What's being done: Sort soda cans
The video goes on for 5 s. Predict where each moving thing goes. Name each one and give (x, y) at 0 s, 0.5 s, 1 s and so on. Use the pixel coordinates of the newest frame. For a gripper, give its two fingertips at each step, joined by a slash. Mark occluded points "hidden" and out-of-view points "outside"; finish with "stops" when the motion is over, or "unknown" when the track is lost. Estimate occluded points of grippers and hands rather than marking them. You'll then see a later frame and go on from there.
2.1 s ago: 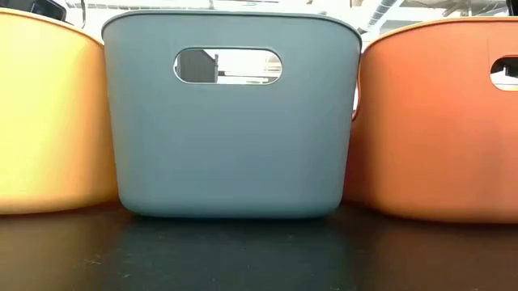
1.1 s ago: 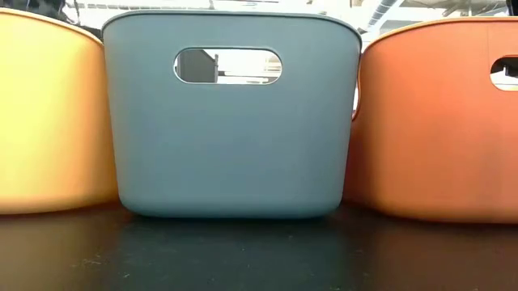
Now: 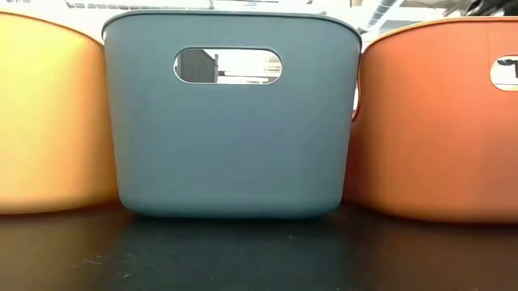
left gripper: outside outside (166, 57)/(138, 61) (182, 93)/(150, 97) (190, 113)/(158, 117) (190, 117)/(158, 121) (190, 117)/(158, 121) (190, 117)/(158, 121) (190, 117)/(158, 121) (190, 119)/(158, 122) (195, 116)/(163, 119)
right gripper: (449, 36)/(469, 39) (447, 36)/(467, 39) (445, 36)/(465, 39) (445, 39)/(465, 40) (445, 44)/(469, 47) (440, 49)/(469, 51) (437, 53)/(465, 55) (437, 53)/(465, 55) (437, 53)/(465, 55) (432, 58)/(460, 60) (424, 68)/(452, 70)

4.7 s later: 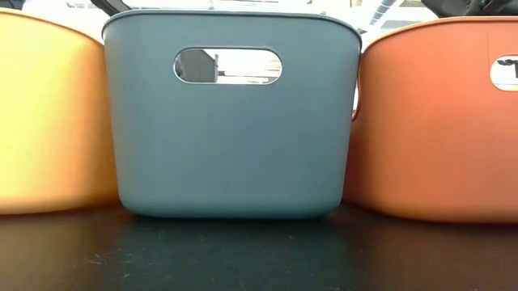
left gripper: (190, 120)/(158, 123) (198, 113)/(166, 117) (206, 102)/(174, 106) (210, 124)/(177, 129) (219, 129)/(186, 133) (223, 129)/(190, 133) (201, 112)/(168, 116) (181, 99)/(149, 103) (187, 115)/(155, 119) (190, 134)/(158, 138) (188, 141)/(156, 145)
right gripper: (429, 61)/(457, 63) (421, 73)/(449, 75) (419, 77)/(448, 79) (417, 80)/(446, 82) stops

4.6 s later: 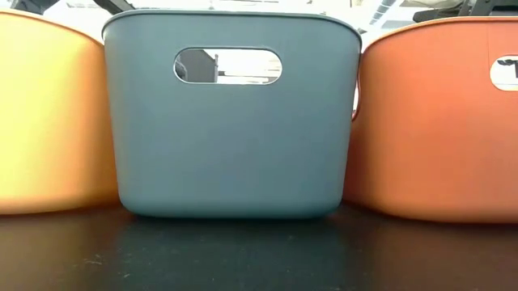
left gripper: (190, 137)/(158, 141) (188, 142)/(155, 147) (186, 145)/(154, 150) (185, 146)/(152, 150) (182, 147)/(150, 151) (185, 147)/(153, 151) (191, 147)/(159, 151) (193, 147)/(160, 151) (189, 148)/(158, 151) (184, 149)/(155, 152) (180, 150)/(152, 152)

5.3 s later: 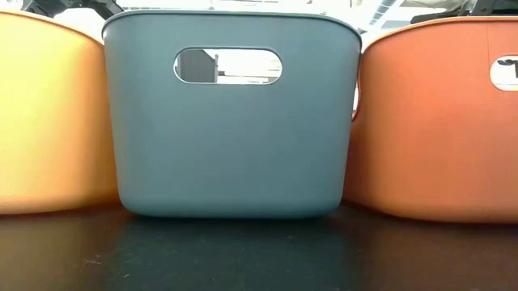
left gripper: (180, 150)/(152, 152) (180, 150)/(152, 152) (180, 150)/(152, 152) (180, 150)/(152, 152) (180, 150)/(152, 152) (180, 150)/(153, 152) (183, 148)/(157, 150) (191, 143)/(165, 146) (199, 139)/(173, 142) (207, 128)/(180, 130) (209, 104)/(180, 107)

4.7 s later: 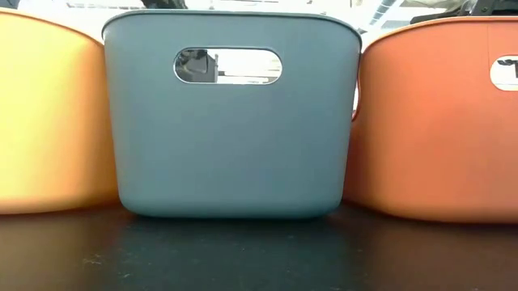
silver and red soda can: hidden hidden hidden hidden (186, 29) (161, 29) (126, 14) hidden hidden hidden hidden
left gripper: (210, 121)/(182, 124) (209, 93)/(178, 95) (211, 67)/(178, 69) (214, 40)/(178, 42) (205, 22)/(168, 27) (179, 16)/(141, 29) (146, 4)/(105, 15) outside outside (126, 78)/(79, 78) (135, 98)/(98, 98)

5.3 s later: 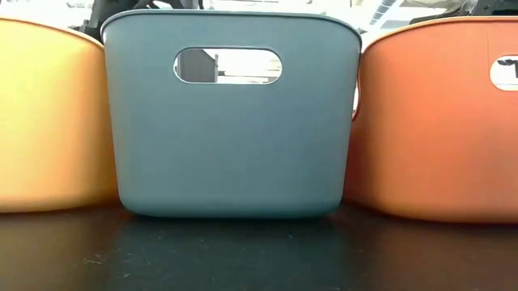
left gripper: (138, 105)/(105, 105) (127, 112)/(95, 111) (117, 117)/(85, 113) (122, 108)/(91, 105) (134, 87)/(106, 85) (146, 65)/(121, 65) outside outside outside outside outside

